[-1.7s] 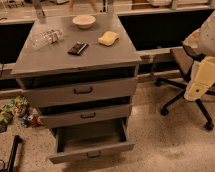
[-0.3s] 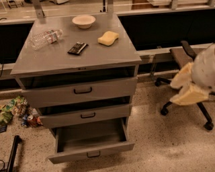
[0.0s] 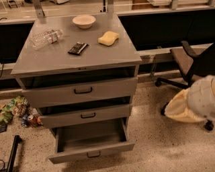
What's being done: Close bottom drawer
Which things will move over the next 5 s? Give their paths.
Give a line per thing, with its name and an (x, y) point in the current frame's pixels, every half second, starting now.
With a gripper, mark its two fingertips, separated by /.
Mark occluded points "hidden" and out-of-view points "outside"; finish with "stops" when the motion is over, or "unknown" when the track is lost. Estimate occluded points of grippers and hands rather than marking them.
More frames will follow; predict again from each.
robot gripper with yellow fingers: (166, 112)/(166, 115) (156, 121)/(157, 124) (145, 124)/(145, 127) (132, 124)/(133, 127) (120, 125)/(120, 127) (117, 134)/(117, 136) (114, 141)/(114, 143) (111, 146)/(112, 148) (110, 149)/(110, 151) (109, 151)/(109, 153) (107, 152)/(108, 154)

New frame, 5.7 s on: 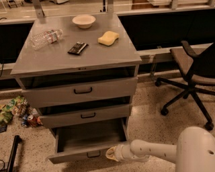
gray drawer with black handle: (91, 140) (91, 140) (91, 140) (91, 140) (91, 138) (91, 136) (90, 134) (90, 131) (90, 129) stops
robot gripper with yellow fingers: (106, 154)/(106, 156) (105, 154)/(106, 156) (105, 153)/(105, 155) (105, 151)/(106, 153) (106, 149)/(106, 151) (107, 145)/(107, 147) (108, 143)/(108, 145) (109, 138)/(109, 140) (110, 135)/(110, 137) stops

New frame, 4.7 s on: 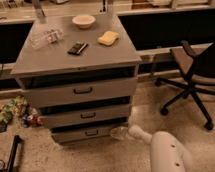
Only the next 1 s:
robot gripper with yellow fingers: (110, 132)/(111, 134) (109, 137)/(109, 138) (109, 145)/(109, 147)

